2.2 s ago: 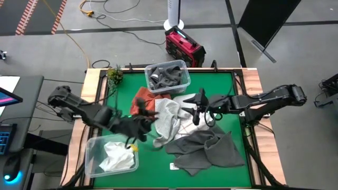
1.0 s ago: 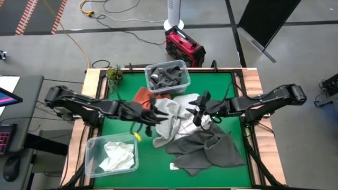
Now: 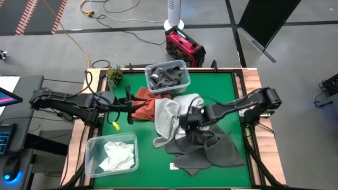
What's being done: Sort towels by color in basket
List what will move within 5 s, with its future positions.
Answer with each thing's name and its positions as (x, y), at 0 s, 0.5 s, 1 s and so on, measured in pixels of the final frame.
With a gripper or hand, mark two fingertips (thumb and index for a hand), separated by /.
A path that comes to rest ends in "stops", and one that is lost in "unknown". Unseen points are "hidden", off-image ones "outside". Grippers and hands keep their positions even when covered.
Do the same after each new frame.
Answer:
dark gray towel: (206, 149) (206, 149) (206, 149) (210, 149) (206, 139) (189, 107) (170, 65) (172, 53) (180, 49) (165, 80) (168, 86)
robot's left gripper: (148, 101)/(148, 103) (148, 101)/(148, 104) (147, 100)/(147, 102) (147, 100)/(147, 103) (147, 102)/(147, 105) (147, 102)/(147, 104) (146, 101)/(147, 104) (147, 99)/(147, 102) (147, 94)/(147, 96) (146, 90)/(147, 92) (143, 86)/(144, 88)
robot's right gripper: (185, 132)/(186, 125) (191, 142)/(191, 137) (189, 139)/(189, 134) (195, 136)/(194, 134) (192, 117)/(192, 117) (174, 65)/(174, 64) (181, 19)/(181, 18) outside outside (152, 40)/(152, 39) (175, 67)/(175, 67)

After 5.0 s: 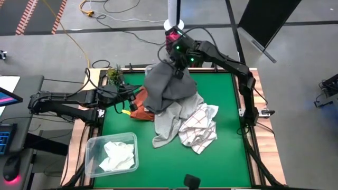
dark gray towel: (168, 86) (168, 87) (168, 87) (168, 87) (168, 87) (168, 87) (168, 86) (164, 86) (165, 76) (165, 78) (166, 81)
robot's left gripper: (143, 86)/(144, 88) (143, 85)/(144, 87) (143, 85)/(144, 87) (142, 86)/(144, 89) (134, 86)/(135, 88) (131, 91)/(132, 94) stops
robot's right gripper: (175, 67)/(175, 67) (173, 77)/(173, 77) (172, 83)/(173, 81) (173, 85)/(175, 77) (163, 101)/(163, 91) (164, 100)/(163, 91) (165, 93)/(164, 89) (159, 80)/(159, 79) (157, 51)/(157, 50) (167, 64)/(168, 64) (175, 81)/(175, 80)

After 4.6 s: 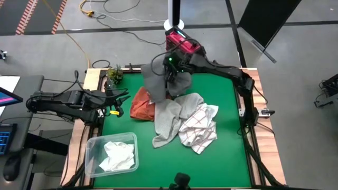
robot's left gripper: (130, 93)/(131, 95) (130, 93)/(131, 96) (130, 93)/(131, 95) (129, 93)/(130, 96) (129, 93)/(130, 96) (129, 93)/(130, 96) (144, 92)/(145, 95) (159, 84)/(160, 86) (165, 78)/(165, 79) (165, 81)/(165, 81) (163, 77)/(164, 79)
robot's right gripper: (169, 67)/(169, 67) (176, 81)/(176, 81) (173, 77)/(175, 73) (164, 71)/(167, 67) (168, 82)/(171, 78) (165, 76)/(167, 71) (176, 83)/(178, 79) (184, 95)/(186, 91) (183, 101)/(186, 97) (187, 101)/(189, 97) (187, 100)/(190, 96)

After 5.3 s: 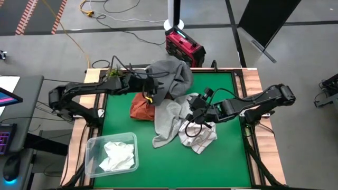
robot's left gripper: (164, 84)/(165, 87) (160, 86)/(161, 92) (158, 85)/(159, 92) (155, 89)/(156, 95) (155, 85)/(156, 92) (156, 89)/(156, 96) (155, 89)/(155, 95) (161, 88)/(161, 93) (161, 87)/(161, 87) (168, 64)/(168, 64) (164, 78)/(164, 78)
robot's right gripper: (188, 100)/(190, 96) (188, 99)/(190, 96) (189, 93)/(191, 89) (189, 93)/(191, 89) (189, 94)/(191, 90) stops

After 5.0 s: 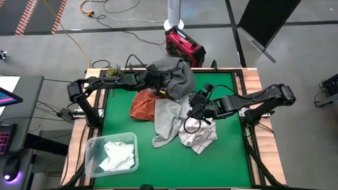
robot's left gripper: (164, 78)/(164, 78) (167, 72)/(168, 77) (167, 68)/(168, 74) (185, 83)/(185, 88) (188, 85)/(187, 90) (186, 87)/(186, 87) (184, 78)/(184, 78) (160, 72)/(160, 72) (169, 72)/(169, 72) (172, 72)/(172, 72) (165, 84)/(165, 84)
robot's right gripper: (189, 95)/(191, 92) (189, 96)/(191, 92) (205, 93)/(208, 90) (202, 94)/(205, 90) (202, 92)/(205, 89) (202, 92)/(204, 89) (202, 92)/(204, 89) (201, 92)/(204, 89) stops

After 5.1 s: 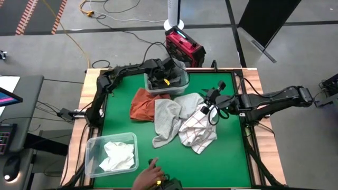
human hand: (159, 185)/(163, 177) (160, 186)/(166, 179) (156, 183)/(162, 175) (152, 180)/(158, 170) (148, 177)/(155, 165) (145, 180)/(151, 169) (148, 185)/(153, 177) (152, 188)/(156, 182) (156, 189)/(160, 183) (158, 189)/(164, 183) (158, 188)/(165, 181)
robot's left gripper: (165, 85)/(165, 85) (166, 86)/(165, 87) (170, 85)/(166, 87) (170, 77)/(167, 80) (170, 61)/(169, 65) (168, 66)/(167, 70) (169, 73)/(168, 76) (173, 81)/(171, 84) (167, 85)/(166, 88) (171, 85)/(169, 88) (174, 73)/(173, 76)

